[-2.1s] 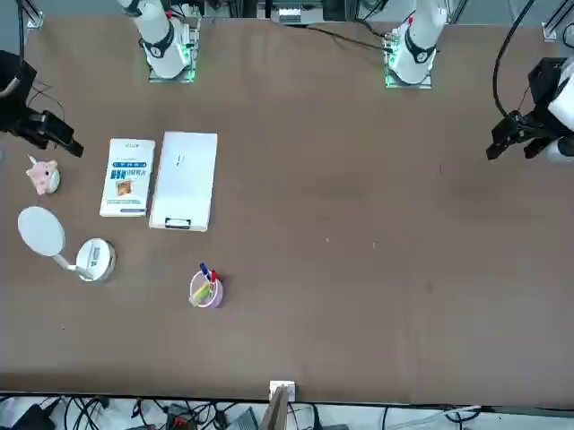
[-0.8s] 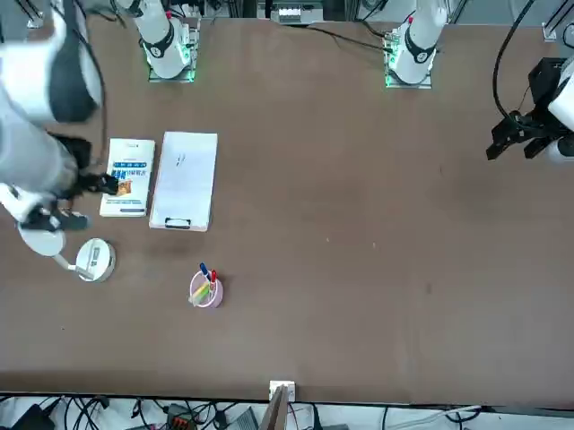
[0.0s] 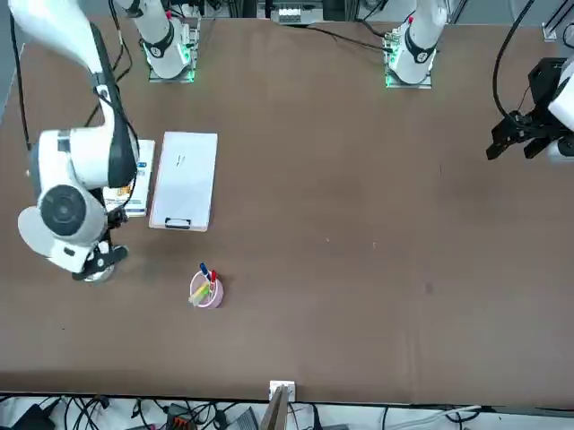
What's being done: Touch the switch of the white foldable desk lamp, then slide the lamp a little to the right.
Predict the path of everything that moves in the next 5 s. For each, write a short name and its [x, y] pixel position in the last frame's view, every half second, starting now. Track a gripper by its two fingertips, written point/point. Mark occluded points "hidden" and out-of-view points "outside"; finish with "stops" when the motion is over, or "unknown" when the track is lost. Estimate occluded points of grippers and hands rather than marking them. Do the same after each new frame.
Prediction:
left gripper: [124, 218]/[125, 253] [117, 244]/[133, 257] [111, 255]/[126, 262] [109, 258]/[124, 263] [109, 258]/[124, 263] [109, 257]/[122, 262] [109, 256]/[117, 263] [108, 257]/[114, 264] [107, 257]/[112, 264] stops

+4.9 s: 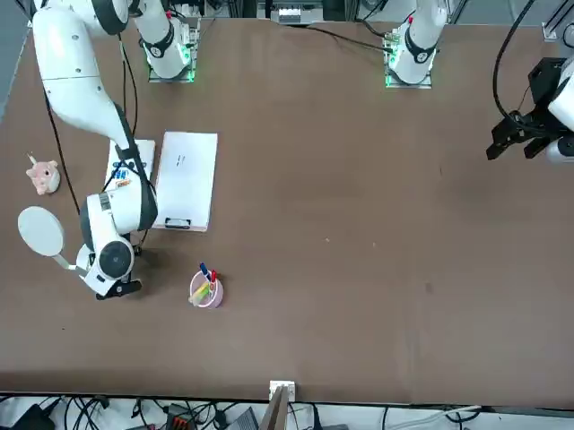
left gripper: [106, 258]/[109, 264] [106, 258]/[109, 264] [104, 258]/[107, 264] [102, 258]/[106, 264] [103, 258]/[107, 264] [104, 258]/[108, 264] [104, 258]/[108, 264] [104, 258]/[108, 264] [105, 256]/[113, 266] [107, 254]/[117, 268] [99, 253]/[123, 268]

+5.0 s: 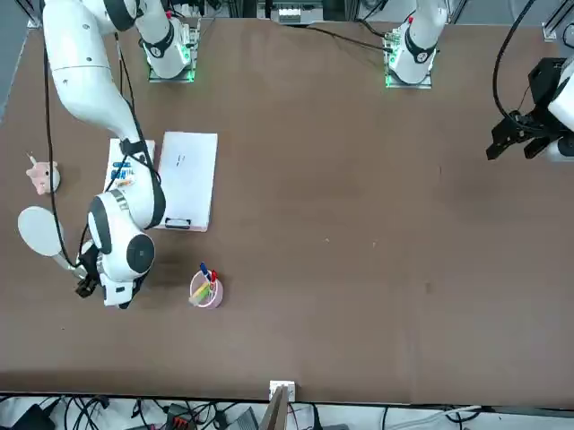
white foldable desk lamp: [66, 245] [66, 245] [66, 245] [66, 245] [66, 245] [64, 243] [61, 241] [57, 234] [53, 213] [55, 203] [53, 200]
left gripper: [99, 253]/[123, 268] [91, 250]/[118, 272] [89, 248]/[115, 272] [87, 247]/[112, 272] [86, 246]/[110, 271] [83, 245]/[108, 269] [80, 244]/[106, 268] [74, 240]/[103, 261] [64, 229]/[98, 245] [60, 225]/[94, 241] [58, 223]/[92, 239]

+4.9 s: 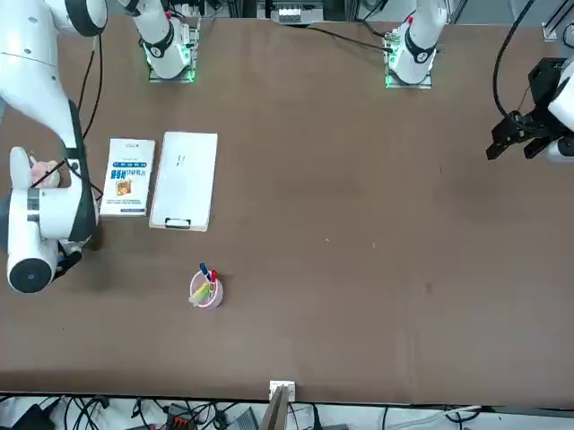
white foldable desk lamp: [52, 201] [54, 201] [57, 204] [56, 214] stops
left gripper: [58, 223]/[92, 239] [59, 224]/[93, 240] [61, 226]/[95, 242] [61, 227]/[97, 244] [59, 231]/[97, 249] [62, 246]/[103, 264] [72, 215]/[112, 235] [84, 177]/[95, 190] [96, 139]/[79, 145] [102, 115]/[64, 115] [93, 130]/[54, 128]

